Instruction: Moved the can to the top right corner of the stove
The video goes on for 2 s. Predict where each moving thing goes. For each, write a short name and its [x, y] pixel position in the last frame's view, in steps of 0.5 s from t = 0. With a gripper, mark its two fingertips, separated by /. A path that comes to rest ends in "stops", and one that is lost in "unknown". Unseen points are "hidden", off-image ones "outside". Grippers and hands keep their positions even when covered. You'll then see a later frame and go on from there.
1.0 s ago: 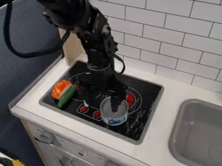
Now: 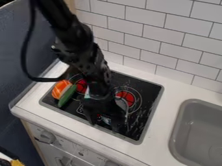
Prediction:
blue and white tin can: [114, 111] [118, 108] [121, 104] [129, 95] [137, 85]
black robot gripper: [93, 124]/[116, 132] [99, 121]/[122, 129] [105, 118]/[128, 125] [111, 109]/[135, 116] [122, 100]/[143, 105]

